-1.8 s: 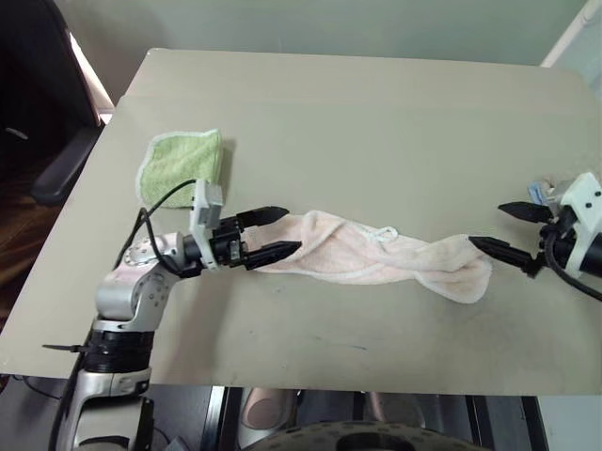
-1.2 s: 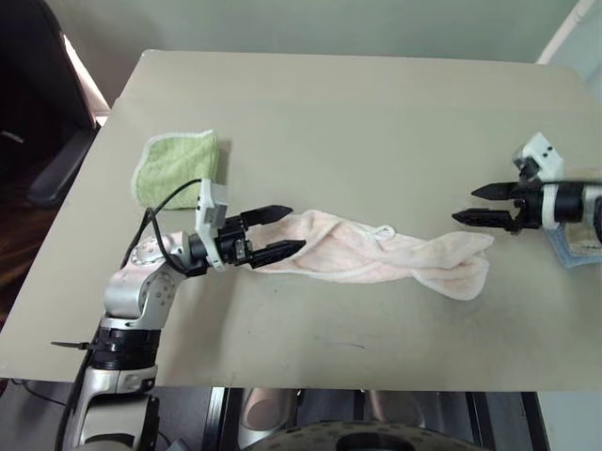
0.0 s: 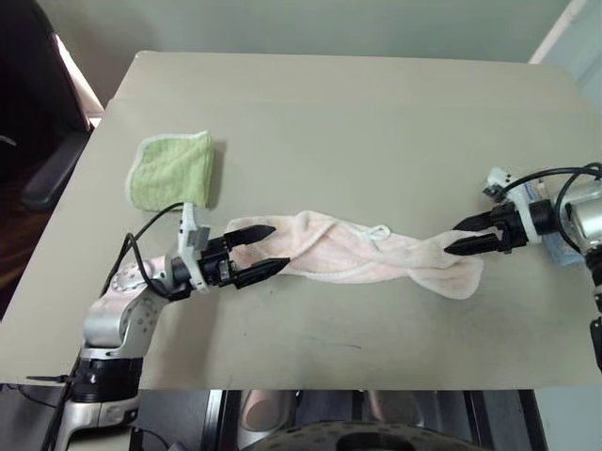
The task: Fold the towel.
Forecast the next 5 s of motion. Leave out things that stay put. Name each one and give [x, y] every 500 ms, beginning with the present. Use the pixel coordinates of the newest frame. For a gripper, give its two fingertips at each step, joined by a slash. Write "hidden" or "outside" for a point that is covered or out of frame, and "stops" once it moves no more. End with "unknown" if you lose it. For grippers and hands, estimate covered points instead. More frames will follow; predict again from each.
pink towel: [356, 253] [354, 252] [352, 251] [350, 251] [350, 251] [352, 252] [352, 252] [352, 252] [352, 252] [357, 245] [381, 206]
left gripper: [277, 228]/[291, 259] [277, 223]/[292, 255] [278, 221]/[293, 254] [279, 222]/[294, 255] [283, 224]/[297, 257] [283, 224]/[297, 258] [289, 230]/[303, 264] [290, 229]/[304, 263] [290, 226]/[305, 261] [289, 224]/[304, 258] [288, 217]/[302, 251]
right gripper: [452, 228]/[443, 250] [447, 231]/[440, 248] [443, 235]/[438, 244] [441, 239]/[437, 242] [447, 222]/[437, 253] [448, 237]/[450, 260] [450, 250]/[452, 280] [445, 238]/[449, 265] [447, 240]/[449, 260] [457, 230]/[454, 235] [471, 123]/[466, 129]

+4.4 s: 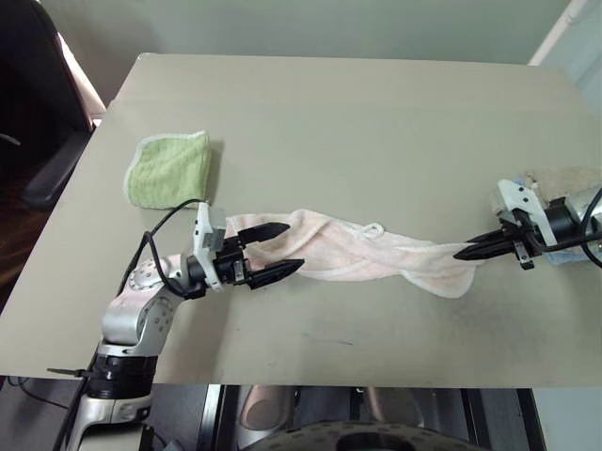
pink towel: [353, 252] [374, 217] [409, 159] [428, 126] [427, 125] [426, 125] [423, 125] [422, 126] [422, 127] [414, 128] [389, 93]
left gripper: [290, 225]/[305, 260] [286, 216]/[301, 250] [295, 222]/[308, 255] [305, 221]/[320, 253] [312, 220]/[325, 260] [325, 207]/[339, 250] [321, 191]/[338, 230] [314, 188]/[329, 217] [313, 194]/[321, 207] [283, 140]/[288, 143] [248, 49]/[253, 50]
right gripper: [455, 252]/[452, 256] [466, 144]/[461, 150] [492, 41]/[488, 43] [500, 0]/[497, 0] [495, 0]/[491, 0] [494, 0]/[490, 0] [496, 0]/[492, 0] [496, 0]/[492, 0] [494, 0]/[490, 0] [502, 0]/[499, 0] [513, 29]/[510, 31]

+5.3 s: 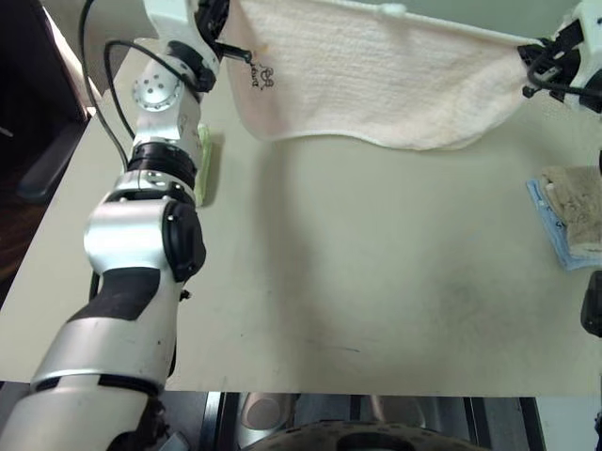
pink towel: [376, 75] [377, 75] [362, 118] [333, 203] [337, 242] [337, 252] [341, 246] [343, 241] stops
left gripper: [229, 0]/[234, 0] [229, 0]/[233, 2] [218, 66]/[222, 69] [208, 189]/[210, 192] [207, 250]/[210, 252] [207, 242]/[210, 244] [221, 219]/[224, 221] [237, 200]/[241, 203] [233, 193]/[242, 201] [225, 182]/[243, 197] [230, 170]/[245, 188]
right gripper: [519, 44]/[516, 48] [523, 46]/[520, 50] [502, 120]/[498, 124] [458, 240]/[452, 245] [466, 282]/[460, 288] [471, 270]/[465, 276] [462, 241]/[456, 246] [452, 227]/[446, 232] [454, 215]/[442, 229] [457, 203]/[436, 231] [471, 213]/[450, 233]

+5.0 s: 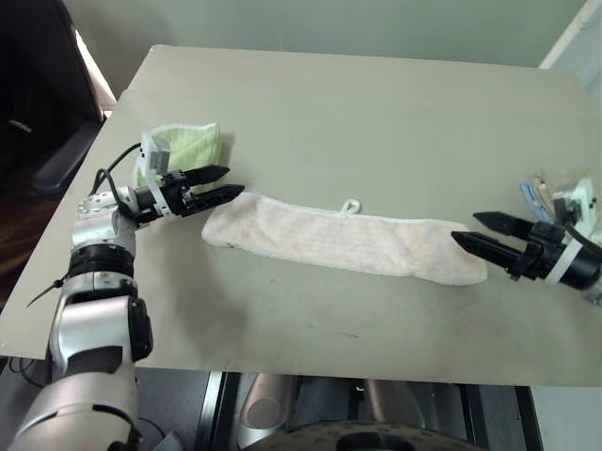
pink towel: [343, 241] [343, 241] [343, 241] [347, 241] [356, 242] [384, 244] [401, 247] [374, 246] [364, 246] stops
left gripper: [230, 169]/[245, 187] [307, 217]/[312, 245] [327, 219]/[332, 249] [332, 220]/[338, 250] [331, 219]/[337, 250] [331, 219]/[336, 249] [331, 218]/[336, 247] [332, 216]/[337, 246] [334, 204]/[341, 233] [336, 186]/[346, 215] [356, 178]/[365, 203]
right gripper: [472, 214]/[451, 233] [446, 279]/[439, 267] [459, 285]/[459, 258] [463, 271]/[464, 252] [480, 266]/[479, 259] [517, 268]/[515, 262] [518, 261]/[516, 256] [445, 250]/[442, 248] [419, 256]/[410, 259] [422, 246]/[403, 256] [435, 228]/[417, 239]

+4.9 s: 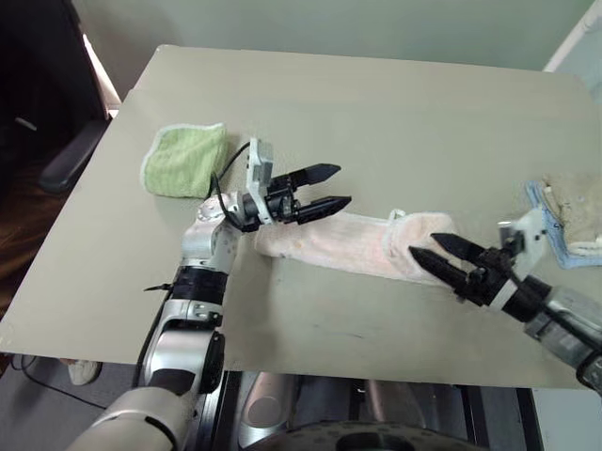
left gripper: [341, 167]/[353, 198] [414, 219]/[416, 222] [427, 260]/[428, 263] [415, 254]/[418, 261] [390, 202]/[402, 221] [302, 182]/[321, 194] [265, 218]/[275, 217] [257, 249]/[271, 238] [261, 255]/[275, 234] [264, 237]/[273, 221] [267, 210]/[270, 207]
right gripper: [430, 234]/[408, 247] [454, 204]/[451, 206] [438, 219]/[435, 221] [436, 227]/[427, 230] [444, 206]/[418, 215] [431, 199]/[400, 218] [415, 208]/[388, 227] [406, 213]/[380, 232] [407, 210]/[379, 229] [409, 208]/[381, 226] [413, 209]/[384, 225]

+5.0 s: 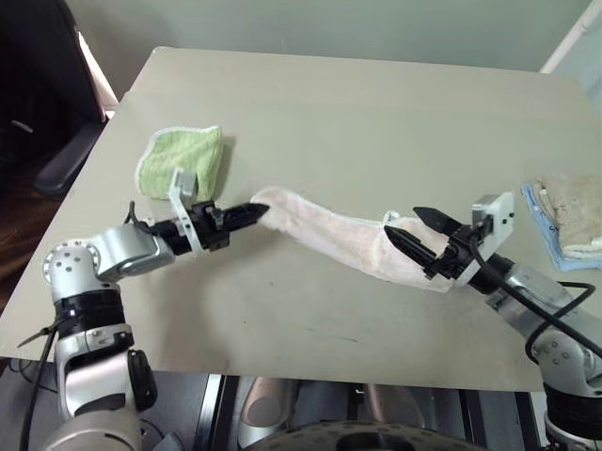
pink towel: [356, 241] [383, 240] [398, 246] [405, 251] stops
left gripper: [267, 210]/[270, 207] [342, 199]/[346, 197] [414, 226]/[417, 225] [448, 255]/[452, 253] [460, 235]/[476, 229] [414, 207]/[426, 213] [399, 236]/[401, 238] [397, 273]/[398, 276] [397, 228]/[402, 241] [340, 223]/[352, 216] [346, 244]/[363, 223]
right gripper: [413, 209]/[384, 225] [451, 210]/[418, 224] [492, 215]/[454, 224] [516, 221]/[474, 227] [521, 211]/[478, 219] [475, 197]/[459, 202] [435, 204]/[431, 206] [425, 228]/[421, 230] [443, 207]/[414, 213] [439, 207]/[407, 221] [441, 227]/[407, 245]

